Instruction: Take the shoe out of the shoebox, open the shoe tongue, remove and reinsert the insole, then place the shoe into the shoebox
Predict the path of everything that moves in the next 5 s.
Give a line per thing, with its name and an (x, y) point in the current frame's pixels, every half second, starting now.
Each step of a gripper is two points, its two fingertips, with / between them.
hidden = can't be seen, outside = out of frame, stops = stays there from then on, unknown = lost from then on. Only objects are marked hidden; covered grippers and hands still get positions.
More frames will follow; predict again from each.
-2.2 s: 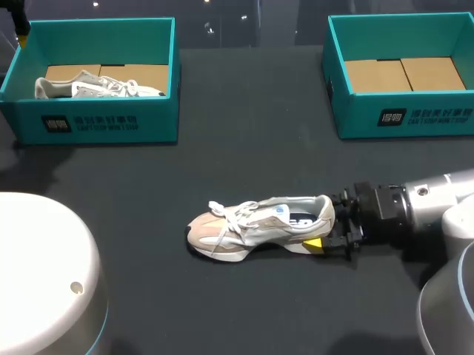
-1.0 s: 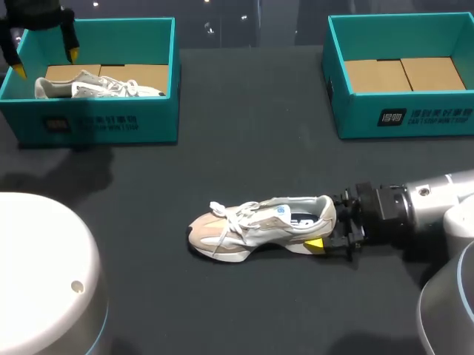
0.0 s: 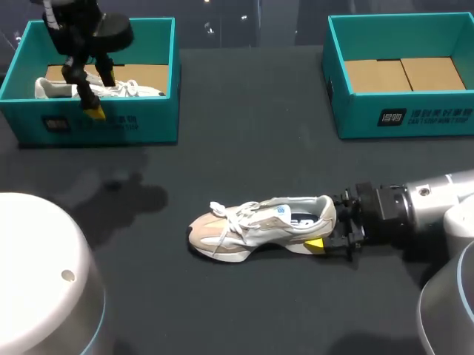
robot's left gripper: (109, 89)/(99, 117) (108, 91)/(117, 121) (130, 125)/(160, 152) (151, 139)/(193, 156) (172, 168)/(220, 173) (197, 177)/(244, 182) (224, 185)/(269, 188) (236, 184)/(280, 190) (255, 196)/(297, 202) (260, 207)/(299, 214) (252, 213)/(287, 223)

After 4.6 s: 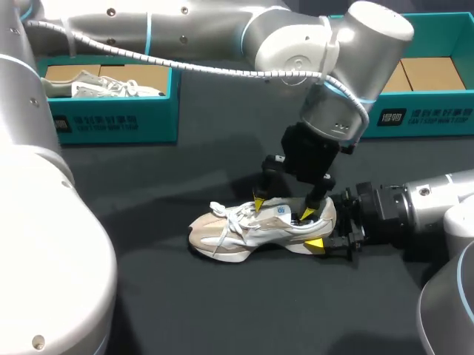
robot's left gripper: (259, 209)/(298, 216) (252, 213)/(286, 223) (260, 212)/(281, 219) (267, 211)/(269, 212) (243, 209)/(244, 209) (213, 221)/(215, 221) (183, 237)/(204, 236) (197, 216)/(228, 217) (240, 186)/(266, 192) (257, 175)/(257, 175) (274, 183)/(274, 183)

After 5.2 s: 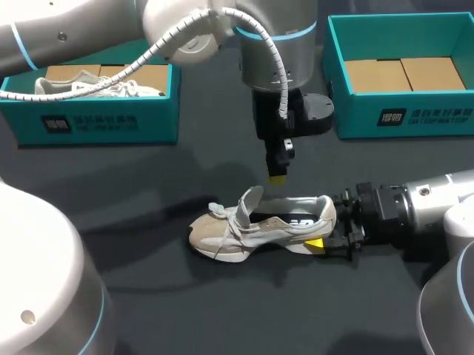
blue and black insole: (264, 231) (264, 231) (264, 231) (264, 231) (264, 231) (264, 231) (264, 231) hidden (262, 226) (259, 219) (265, 215)
robot's left gripper: (277, 183)/(277, 183) (290, 195)/(290, 195) (290, 200)/(290, 200) (292, 219)/(292, 219) (281, 230)/(281, 230) (280, 233)/(279, 240) (280, 230)/(279, 242) (278, 229)/(278, 230) (276, 227)/(276, 228) (267, 214)/(267, 215) (285, 199)/(285, 200)

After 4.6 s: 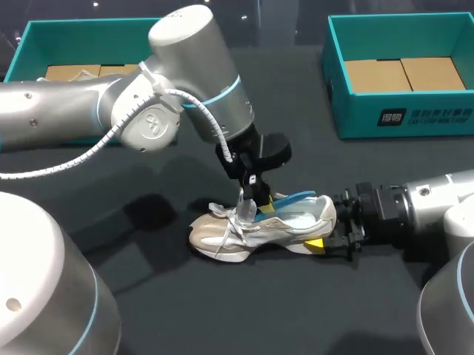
blue and black insole: (258, 217) (267, 215) (276, 212) (279, 212) (280, 211) (286, 204) (301, 189) (310, 175) (293, 161) (293, 138) (278, 150)
robot's left gripper: (269, 211)/(269, 212) (289, 198)/(289, 199) (298, 193)/(301, 207) (301, 201)/(305, 215) (304, 201)/(308, 212) (315, 199)/(316, 201) (326, 181)/(326, 183) (338, 163)/(338, 164) (311, 144)/(312, 145) (311, 121)/(312, 122) (295, 130)/(296, 131)

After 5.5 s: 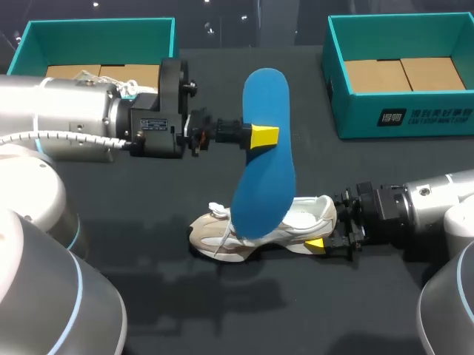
blue and black insole: (264, 158) (256, 162) stops
robot's left gripper: (278, 135)/(278, 136) (267, 141)/(267, 142) stops
robot's right gripper: (305, 245)/(302, 215) (306, 246)/(303, 215) (330, 249)/(327, 215) (344, 246)/(345, 212) (337, 240)/(341, 206) (335, 241)/(341, 207) (329, 238)/(334, 203) (311, 226)/(315, 190) (292, 217)/(294, 181) (281, 217)/(282, 194) (280, 217)/(281, 207)

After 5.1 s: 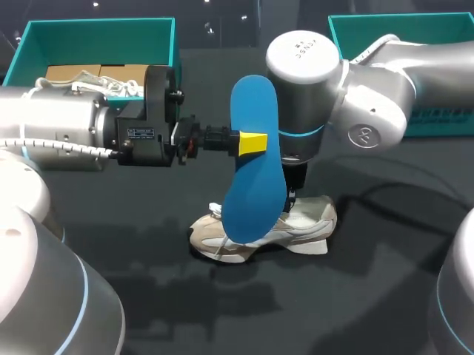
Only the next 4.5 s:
white and beige sneaker: (263, 229) (260, 220) (261, 214) (263, 210) (265, 210) stops
robot's right gripper: (281, 215)/(281, 209) (283, 209)/(283, 207) (288, 204)/(289, 203) (286, 207)/(288, 206) (287, 215)/(289, 214) (289, 222)/(291, 222) (286, 229)/(288, 229) (280, 231)/(295, 232) (271, 212)/(311, 214) (278, 192)/(316, 201)

